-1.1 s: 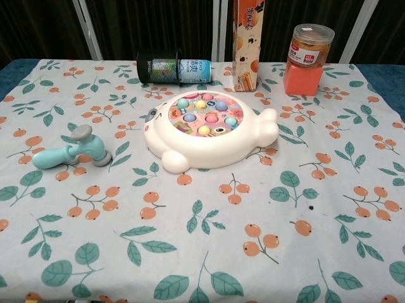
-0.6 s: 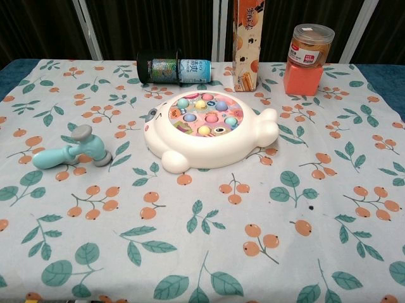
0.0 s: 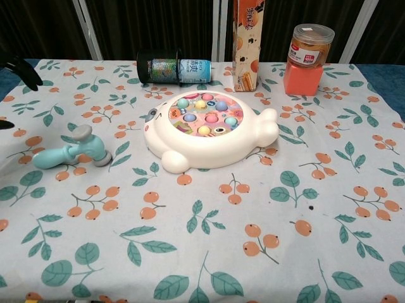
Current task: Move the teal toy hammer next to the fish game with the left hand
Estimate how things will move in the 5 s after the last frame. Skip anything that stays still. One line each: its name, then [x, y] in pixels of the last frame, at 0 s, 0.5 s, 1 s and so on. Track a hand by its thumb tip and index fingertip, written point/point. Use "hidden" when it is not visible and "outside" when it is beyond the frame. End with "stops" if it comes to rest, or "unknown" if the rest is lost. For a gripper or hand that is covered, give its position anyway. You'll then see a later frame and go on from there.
teal toy hammer: [74, 150] [74, 150] [74, 150] [74, 150] [74, 150] [75, 149] [78, 138] [96, 100] [145, 71] [160, 78] [160, 82]
left robot hand: [14, 126]/[37, 90] [62, 147]/[75, 124] [66, 158]/[73, 140] [75, 161]/[80, 138] [80, 158]/[83, 140] [82, 154]/[83, 140] [85, 143]/[86, 130] [104, 105]/[105, 94] [153, 77]/[156, 66] [169, 83]/[171, 71] [169, 86]/[172, 75]

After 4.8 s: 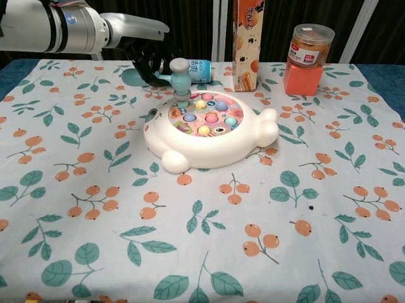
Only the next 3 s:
teal toy hammer: [160, 80] [161, 86] [131, 98] [109, 112] [114, 117] [111, 124] [111, 124]
left robot hand: [169, 84]/[171, 73] [170, 90]/[173, 80] [139, 102]/[141, 91] [116, 115]/[118, 104] [113, 117]/[121, 115] [103, 133]/[123, 109] outside

